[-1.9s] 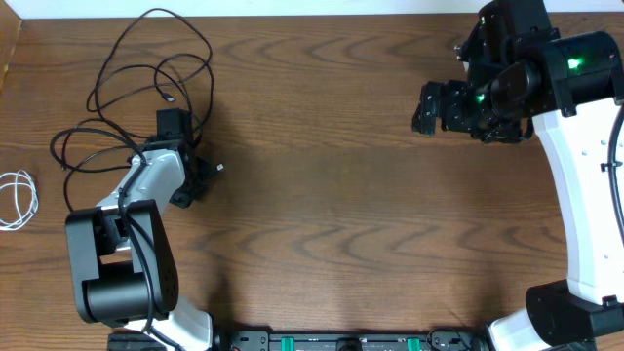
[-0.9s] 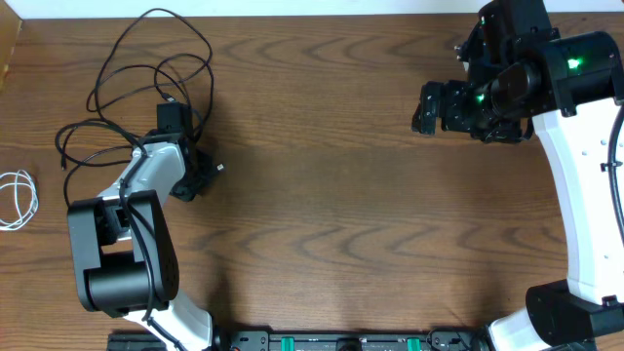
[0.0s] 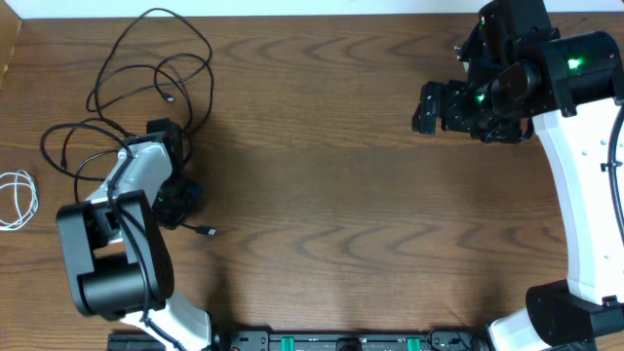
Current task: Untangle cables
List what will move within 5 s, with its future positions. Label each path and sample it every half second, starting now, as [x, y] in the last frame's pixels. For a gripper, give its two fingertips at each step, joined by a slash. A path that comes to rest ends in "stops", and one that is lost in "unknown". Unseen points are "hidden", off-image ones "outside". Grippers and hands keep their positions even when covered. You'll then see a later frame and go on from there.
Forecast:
robot's left gripper: [175, 223]/[176, 221] [120, 196]/[124, 191] [157, 229]/[181, 199] [175, 233]/[189, 215] [171, 223]/[172, 221] [166, 221]/[167, 220] [129, 201]/[143, 186] [140, 210]/[154, 196] [149, 210]/[158, 200] [152, 206]/[156, 201] [153, 205]/[154, 204]

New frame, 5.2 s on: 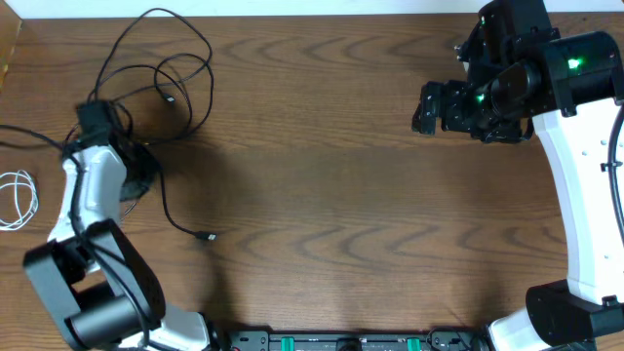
robot's left gripper: [138, 181]/[139, 180] [142, 196]/[162, 179] [147, 233]/[180, 193] [137, 236]/[171, 198] [141, 238]/[173, 199] [153, 223]/[177, 199] [166, 236]/[178, 221] [168, 241]/[177, 225] [172, 234]/[173, 232] [170, 237]/[171, 235] [150, 237]/[165, 215]

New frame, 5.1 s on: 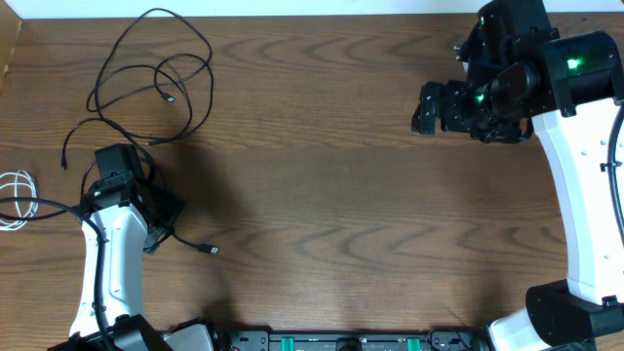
robot's left gripper: [152, 237]/[170, 210] [156, 240]/[182, 200] [169, 235]/[192, 194] [171, 256]/[199, 220] [184, 245]/[193, 232] [189, 236]/[192, 233] [189, 243]/[190, 242] [138, 198]/[139, 197] [78, 183]/[80, 182] [99, 181]/[120, 152] [122, 182]/[123, 181]

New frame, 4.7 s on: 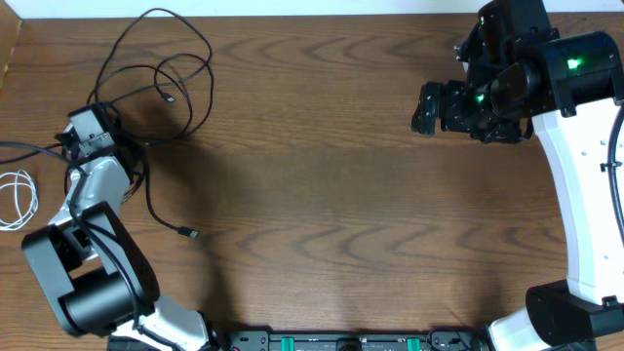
short black cable: [121, 174] [121, 174] [119, 191] [117, 202] [117, 202] [117, 202] [116, 202] [114, 204] stops
robot's left gripper: [107, 170]/[120, 153] [122, 191]/[123, 190] [113, 256]/[114, 255] [89, 254]/[90, 252] [130, 159]/[149, 130] [118, 145]/[136, 126] [117, 164]/[132, 148] [110, 171]/[116, 163] [110, 178]/[130, 151] [110, 179]/[134, 144] [168, 219]/[196, 189]

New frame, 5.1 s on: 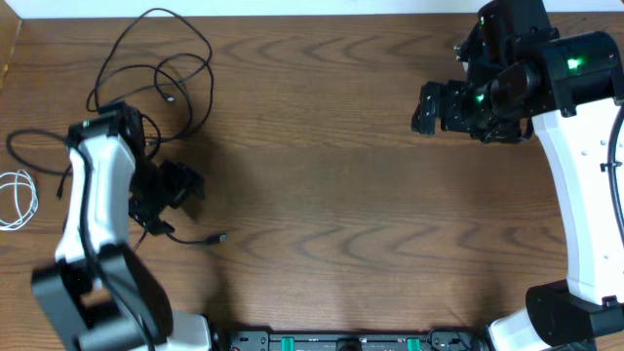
short black cable: [112, 208] [112, 208] [112, 208] [112, 208] [103, 208] [89, 203] [94, 203] stops
robot's left gripper: [172, 229]/[199, 198] [197, 258]/[209, 229] [190, 255]/[196, 235] [191, 239]/[192, 237] [162, 238]/[162, 236] [129, 216]/[130, 214] [118, 222]/[132, 195] [146, 199]/[163, 171] [206, 214]/[236, 203] [190, 256]/[237, 244] [190, 256]/[237, 244]

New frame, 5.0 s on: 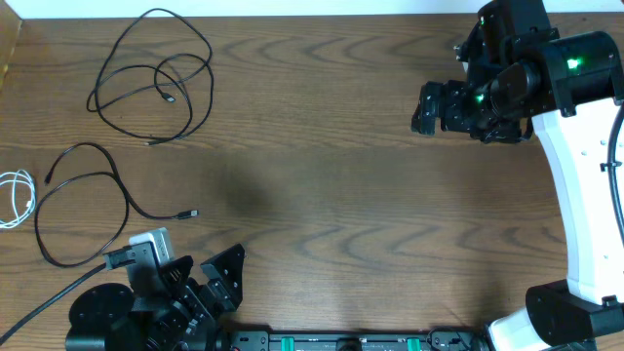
robot's left gripper: [190, 256]/[237, 244] [190, 256]/[237, 244] [190, 256]/[237, 244] [190, 256]/[237, 245] [190, 256]/[237, 245] [190, 256]/[237, 245] [190, 256]/[237, 245] [190, 256]/[237, 245] [190, 264]/[238, 252] [192, 230]/[243, 232] [199, 207]/[250, 216]
robot's right gripper: [414, 122]/[470, 130] [445, 124]/[509, 124] [444, 170]/[503, 155] [444, 213]/[496, 191] [437, 210]/[489, 189] [462, 196]/[517, 193] stops

